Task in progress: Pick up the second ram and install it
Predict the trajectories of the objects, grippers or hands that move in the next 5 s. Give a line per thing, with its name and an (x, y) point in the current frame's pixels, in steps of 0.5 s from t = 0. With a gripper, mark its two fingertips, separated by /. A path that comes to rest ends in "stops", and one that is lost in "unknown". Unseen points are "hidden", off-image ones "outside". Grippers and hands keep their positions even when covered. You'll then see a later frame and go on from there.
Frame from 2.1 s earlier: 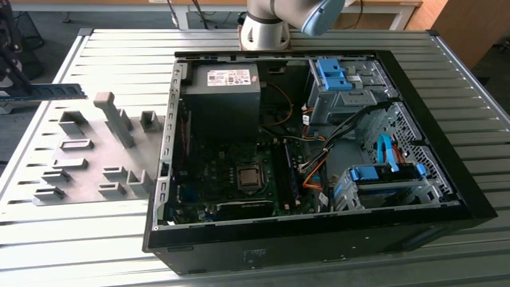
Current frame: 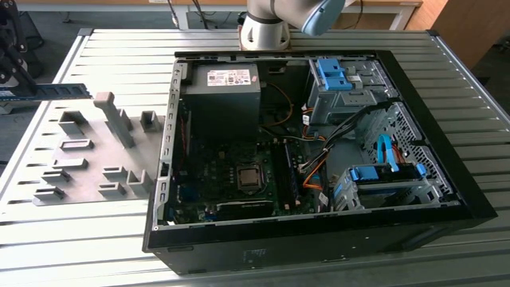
blue RAM stick: (35, 92) (37, 92) (38, 92) (40, 92) (41, 92) (43, 92) (45, 92) (46, 92) (48, 92) stops
gripper: (34, 97)/(33, 100) (35, 97)/(34, 100) (36, 97)/(35, 100) (38, 97)/(37, 100) (40, 97)/(39, 100) (42, 97)/(40, 100) (44, 97)/(43, 100) (46, 97)/(45, 99) (48, 97)/(46, 99) stops

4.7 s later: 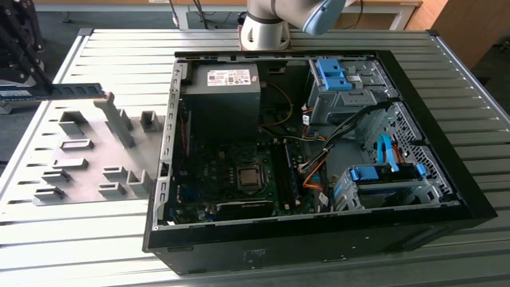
blue RAM stick: (50, 92) (51, 92) (52, 92) (54, 92) (56, 92) (57, 92) (59, 92) (60, 92) (62, 92) stops
gripper: (49, 97)/(48, 99) (51, 97)/(50, 99) (52, 97)/(51, 99) (54, 97)/(53, 99) (57, 97)/(56, 99) (58, 97)/(57, 99) (60, 97)/(58, 99) (61, 97)/(60, 99) (62, 97)/(61, 99) stops

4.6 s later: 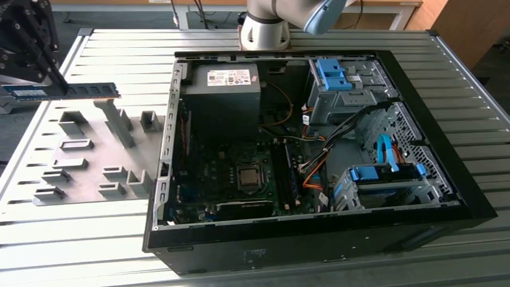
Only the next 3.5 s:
blue RAM stick: (64, 92) (65, 91) (67, 91) (69, 91) (70, 91) (72, 91) stops
gripper: (64, 97)/(63, 99) (66, 97)/(65, 99) (67, 97)/(66, 99) (69, 97)/(68, 99) (70, 97)/(69, 99) (72, 97)/(71, 99) stops

